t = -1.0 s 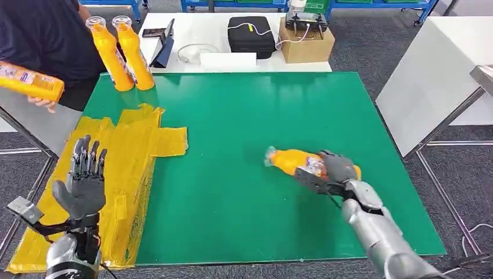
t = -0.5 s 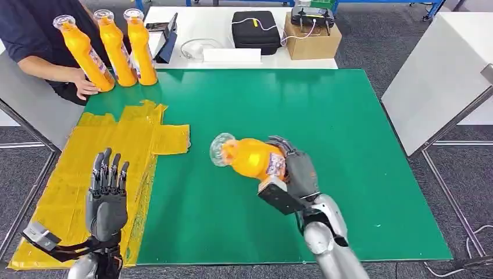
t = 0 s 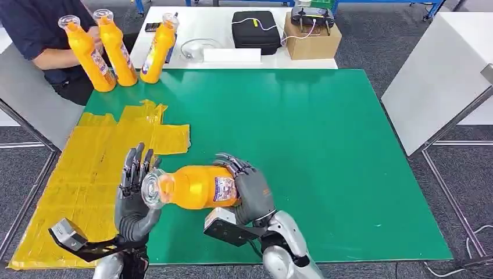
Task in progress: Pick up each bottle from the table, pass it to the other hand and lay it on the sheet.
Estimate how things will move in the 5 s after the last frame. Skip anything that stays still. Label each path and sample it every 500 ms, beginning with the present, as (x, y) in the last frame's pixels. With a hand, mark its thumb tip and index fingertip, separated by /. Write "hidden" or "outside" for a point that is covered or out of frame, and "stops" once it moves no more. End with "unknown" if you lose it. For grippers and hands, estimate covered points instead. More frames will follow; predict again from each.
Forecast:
orange detergent bottle: (198, 187) (190, 193) (188, 196) (186, 199) (186, 198) (187, 201) (184, 196) (166, 193) (142, 192) (132, 193) (130, 193)
orange detergent bottle: (159, 50) (205, 67) (204, 66) (203, 66) (163, 49) (147, 49) stops
left robot hand: (156, 208)/(131, 150) (173, 213)/(146, 150) (178, 214)/(152, 152) (183, 214)/(158, 153) (188, 206)/(165, 182) (189, 207)/(180, 193) (188, 198)/(180, 186) (181, 187)/(172, 178) (175, 191)/(162, 176) (171, 202)/(164, 178) (171, 206)/(172, 182)
right robot hand: (223, 210)/(213, 161) (216, 214)/(204, 169) (214, 217)/(203, 173) (212, 219)/(201, 176) (207, 218)/(199, 175) (203, 220)/(200, 174) (195, 222)/(202, 171) (196, 221)/(205, 171) (205, 222)/(212, 172) (205, 228)/(209, 174) (202, 231)/(204, 174)
person's right hand: (106, 31)/(112, 34) (154, 32)/(160, 27) (176, 47)/(178, 51) (199, 62)/(196, 75) (156, 45)/(160, 55) (139, 34)/(146, 36) (150, 28)/(156, 28) stops

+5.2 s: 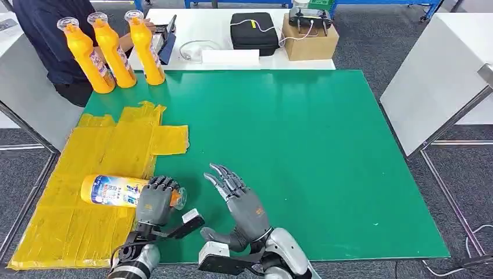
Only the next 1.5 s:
orange detergent bottle: (131, 192) (134, 187) (141, 181) (149, 179)
left robot hand: (173, 207)/(176, 183) (181, 203)/(175, 174) (196, 208)/(183, 166) (171, 213)/(180, 172)

